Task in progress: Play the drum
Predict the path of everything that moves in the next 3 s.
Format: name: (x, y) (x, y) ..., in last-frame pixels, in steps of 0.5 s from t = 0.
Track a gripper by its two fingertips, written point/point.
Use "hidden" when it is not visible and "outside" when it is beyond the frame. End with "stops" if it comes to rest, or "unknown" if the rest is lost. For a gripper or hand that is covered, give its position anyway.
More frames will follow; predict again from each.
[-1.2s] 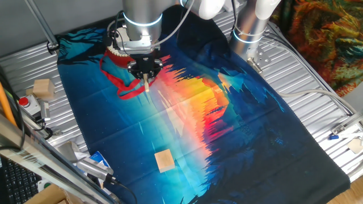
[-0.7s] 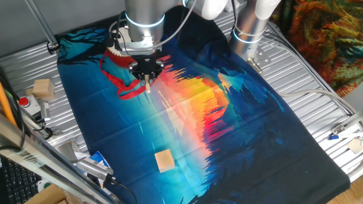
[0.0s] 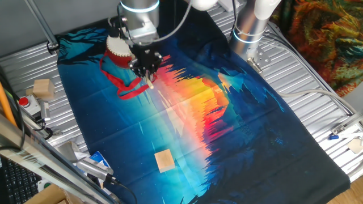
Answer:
wooden drumstick: (146, 74) (143, 66) (141, 64) (138, 61) (135, 62) (134, 66) (138, 65)
gripper: (148, 79)/(145, 80) (146, 70)/(144, 71) (144, 67)/(141, 68) (143, 64)/(140, 65) (140, 66)/(137, 67) (134, 76)/(131, 77) (139, 71)/(136, 72)

